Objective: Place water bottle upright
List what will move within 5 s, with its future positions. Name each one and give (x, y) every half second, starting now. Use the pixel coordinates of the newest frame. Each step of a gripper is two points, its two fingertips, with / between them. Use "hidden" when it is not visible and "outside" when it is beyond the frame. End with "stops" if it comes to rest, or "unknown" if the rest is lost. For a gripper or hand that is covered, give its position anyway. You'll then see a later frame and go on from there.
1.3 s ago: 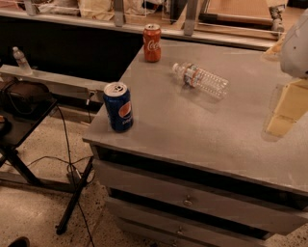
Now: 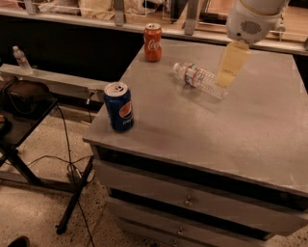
clear plastic water bottle: (201, 80) (201, 80) (201, 80) (201, 80) (201, 80) (202, 77) (206, 67) (210, 57) (217, 47) (228, 43) (237, 41)
robot gripper with yellow fingers: (218, 92)/(229, 51) (199, 87)/(212, 54) (180, 82)/(194, 56) (180, 86)/(193, 63) (179, 90)/(192, 69) (180, 89)/(192, 71) (184, 78)/(194, 62) (189, 67)/(196, 53) (196, 56)/(202, 44) (208, 47)/(213, 36) (218, 42)/(223, 30)

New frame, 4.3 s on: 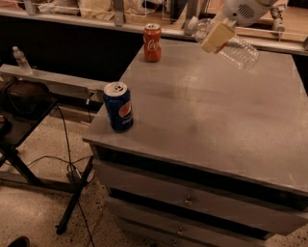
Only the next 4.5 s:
clear plastic water bottle: (225, 43) (234, 42) (236, 42) (234, 45) (227, 55) (222, 69) (221, 79) stops
robot gripper with yellow fingers: (204, 49)/(209, 38) (215, 44)/(220, 32) (221, 41)/(225, 29) (221, 43)/(226, 29) (216, 54)/(221, 39) (212, 68)/(218, 52) (212, 77)/(218, 61) (213, 87)/(226, 59) (225, 98)/(240, 61) (236, 107)/(252, 64)

